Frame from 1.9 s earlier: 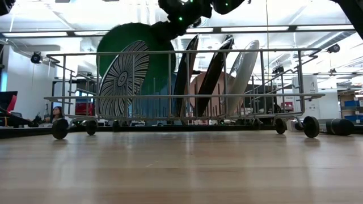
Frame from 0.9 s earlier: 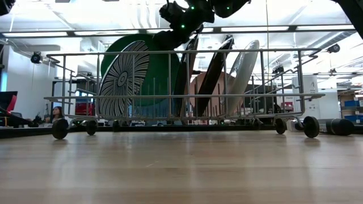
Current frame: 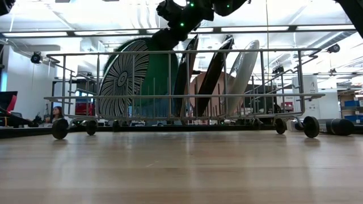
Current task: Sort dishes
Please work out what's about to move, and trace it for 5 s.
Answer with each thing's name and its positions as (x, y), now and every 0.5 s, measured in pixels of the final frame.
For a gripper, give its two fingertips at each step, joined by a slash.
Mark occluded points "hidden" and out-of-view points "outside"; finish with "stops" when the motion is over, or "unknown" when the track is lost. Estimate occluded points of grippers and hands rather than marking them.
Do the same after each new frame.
green plate: (140, 71) (142, 71) (141, 73) (141, 74) (140, 75) (141, 77) (143, 81) (145, 83) stops
robot's right gripper: (164, 46)/(166, 45) (166, 41)/(166, 41) (163, 41)/(163, 41) (162, 42)/(164, 40) (160, 42)/(166, 38) (158, 39)/(166, 32) (160, 43)/(171, 34) (159, 40)/(171, 30) (168, 8)/(180, 1) outside outside

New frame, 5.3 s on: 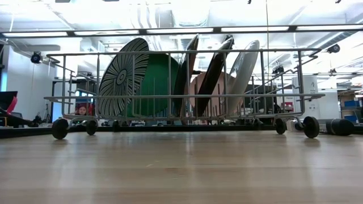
robot's left gripper: outside outside outside outside outside outside (66, 23)/(66, 23) (61, 24)/(61, 24) stops
robot's right gripper: outside outside outside outside outside outside outside outside/(276, 6) (276, 11)/(273, 19) outside/(277, 7) (308, 5)/(288, 16)

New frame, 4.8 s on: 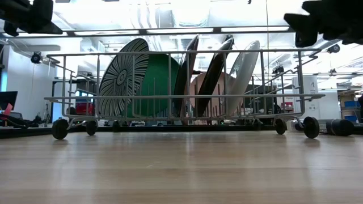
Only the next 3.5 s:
robot's right gripper: (302, 2)/(284, 13) (325, 6)/(300, 16) (327, 25)/(301, 33) (328, 27)/(300, 37) (326, 30)/(300, 39) stops

